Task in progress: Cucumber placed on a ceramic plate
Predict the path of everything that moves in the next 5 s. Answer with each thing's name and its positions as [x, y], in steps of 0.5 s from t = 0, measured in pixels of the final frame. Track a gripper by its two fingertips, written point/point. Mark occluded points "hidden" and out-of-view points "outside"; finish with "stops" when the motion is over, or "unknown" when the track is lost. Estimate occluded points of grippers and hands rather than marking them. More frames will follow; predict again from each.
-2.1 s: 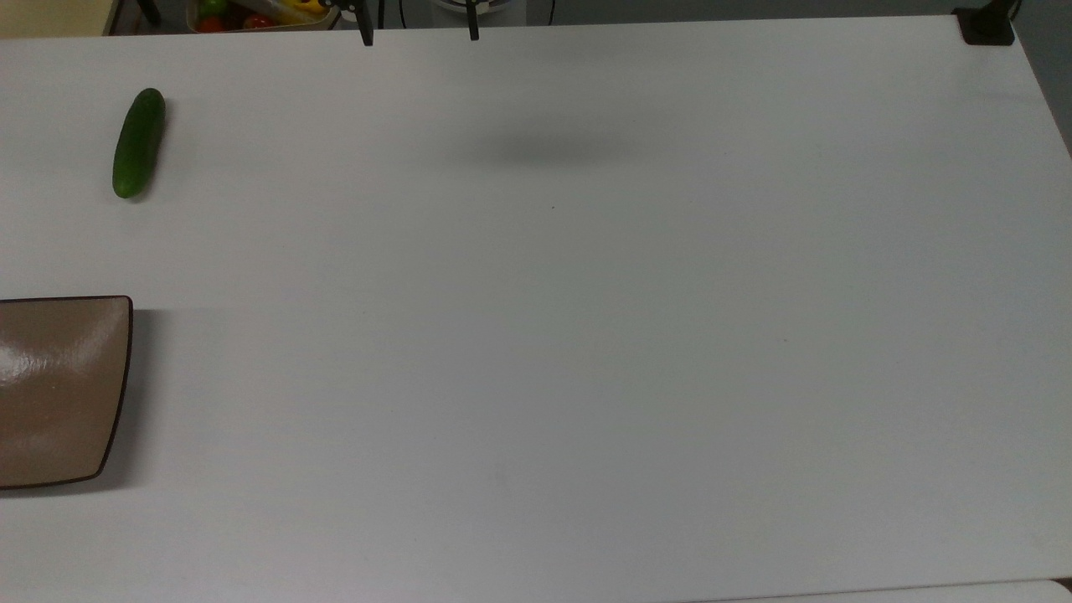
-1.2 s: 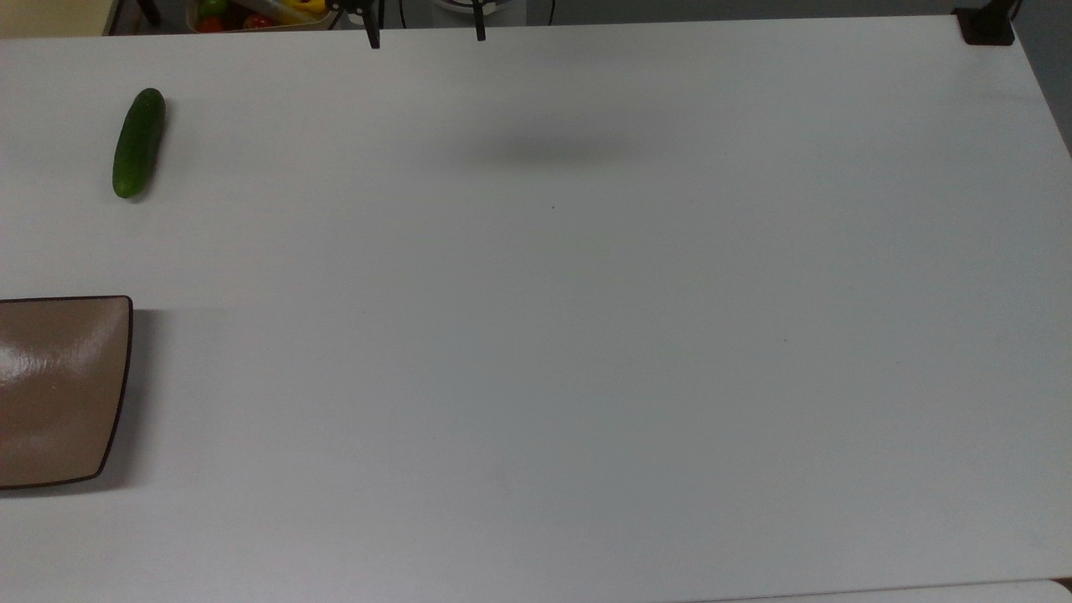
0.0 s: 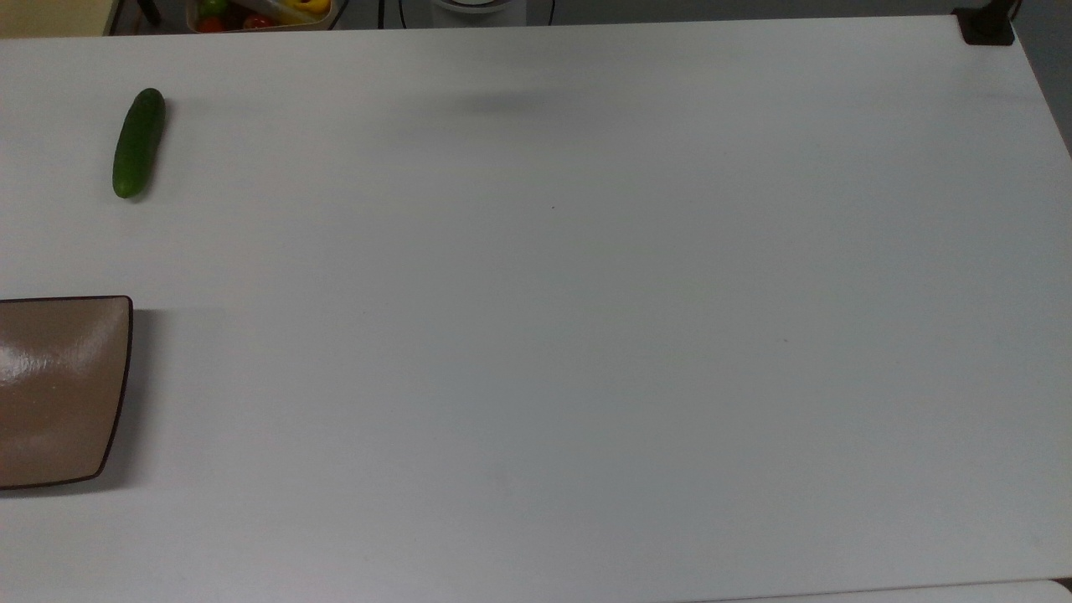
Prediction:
green cucumber: [139, 142] [139, 142] [139, 142] [139, 142] [139, 142] [139, 142] [139, 142] [142, 136] [128, 110] [140, 99] [120, 142]
gripper: outside [265, 2]/outside [176, 42]/[255, 43] [139, 75]/[215, 83] [115, 118]/[186, 129] [109, 138]/[179, 150] [121, 145]/[171, 154] [131, 142]/[161, 148] [118, 111]/[150, 116] [130, 95]/[164, 97] [123, 143]/[159, 145]

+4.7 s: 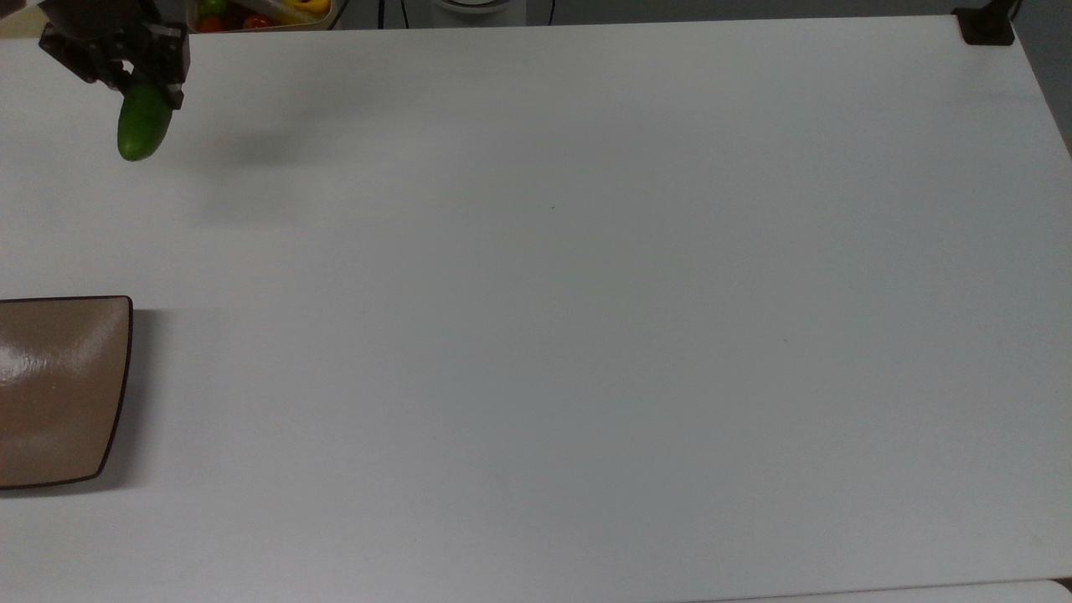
green cucumber: [149, 104] [91, 180] [19, 271] [9, 333] [15, 385] [28, 412] [34, 411] [25, 412] [20, 413] [28, 411] [29, 410]
gripper: [141, 107]/[176, 108] [82, 184]/[120, 188] outside/[35, 289] outside/[15, 359] outside/[36, 389] outside/[59, 388] outside/[24, 368] outside/[100, 283] [128, 86]/[219, 98] outside outside

